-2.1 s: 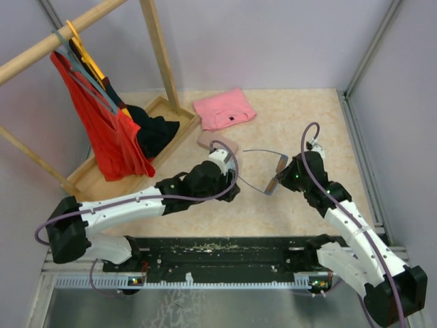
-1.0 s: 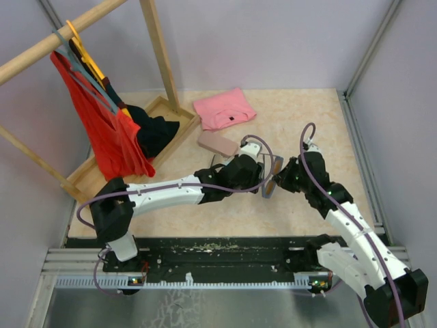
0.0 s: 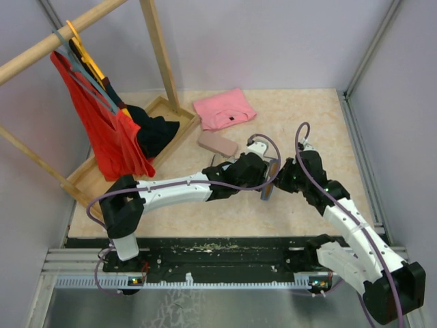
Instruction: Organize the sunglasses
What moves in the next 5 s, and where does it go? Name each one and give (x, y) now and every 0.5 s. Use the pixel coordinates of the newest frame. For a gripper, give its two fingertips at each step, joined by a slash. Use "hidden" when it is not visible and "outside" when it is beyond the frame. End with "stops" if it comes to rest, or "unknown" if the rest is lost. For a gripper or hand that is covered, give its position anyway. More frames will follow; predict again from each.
grey-framed sunglasses: (268, 178) (265, 179) (262, 180) (257, 178) (250, 173) (246, 170) (243, 171) (239, 173) (239, 173) (249, 171) (244, 172)
robot's left gripper: (253, 174)/(265, 179) (254, 174)/(265, 179) (228, 167)/(242, 172) (203, 157)/(219, 160) (202, 159)/(218, 162) (204, 163)/(219, 167) (211, 168)/(225, 172) (218, 170)/(231, 174) (220, 172)/(233, 176) (202, 165)/(218, 168) (197, 162)/(210, 162)
robot's right gripper: (271, 180)/(271, 180) (271, 182)/(271, 182) (279, 180)/(280, 180) (259, 179)/(260, 179) (254, 171)/(254, 171) (251, 170)/(251, 170) (245, 170)/(246, 170) (241, 173)/(242, 173) (239, 174)/(240, 173) (251, 173)/(251, 173) (249, 174)/(250, 174)

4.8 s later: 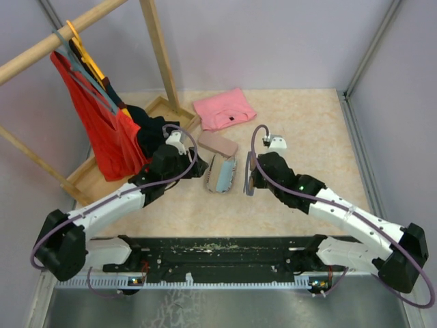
grey-framed sunglasses: (249, 174) (232, 170) (223, 166) (223, 165) (225, 170) (229, 173) (229, 174) stops
robot's left gripper: (194, 164)/(207, 164) (200, 164)/(212, 163) (197, 165)/(208, 163) (199, 166)/(210, 165) (202, 167)/(212, 167) (204, 169)/(214, 168) (209, 169)/(219, 169) (211, 170)/(221, 170) (213, 169)/(223, 169) stops
robot's right gripper: (253, 173)/(253, 173) (235, 169)/(236, 169) (226, 166)/(227, 166) (225, 165)/(225, 165) (226, 170)/(227, 170) (230, 174)/(231, 174) (230, 174)/(230, 175) (231, 175)/(232, 175) (233, 175)/(236, 176) (237, 176)/(240, 176) (239, 173)/(243, 173)

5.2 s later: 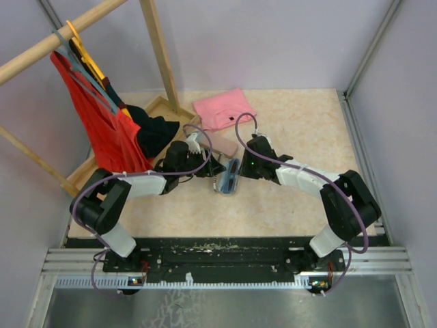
robot's right gripper: (239, 173)/(243, 173) (238, 175)/(243, 176) (237, 176)/(242, 177) (238, 177)/(242, 178) (238, 177)/(242, 177) (242, 163)/(246, 164) (240, 172)/(244, 172) (238, 177)/(243, 178) (237, 177)/(243, 178) (237, 176)/(242, 176) (238, 166)/(243, 167)

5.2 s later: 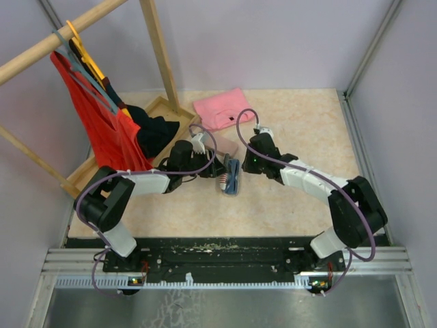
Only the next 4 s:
robot's left gripper: (221, 169)/(229, 170) (221, 170)/(228, 171) (223, 169)/(228, 169) (228, 168)/(232, 169) (229, 169)/(233, 170) (228, 174)/(231, 175) (217, 161)/(224, 162) (171, 143)/(193, 146) (140, 173)/(163, 170)
robot's right gripper: (243, 166)/(246, 166) (244, 176)/(244, 176) (240, 174)/(241, 174) (239, 173)/(239, 173) (239, 173)/(239, 173) (237, 174)/(237, 174) (248, 159)/(250, 159) (275, 149)/(293, 148) (284, 175)/(305, 173)

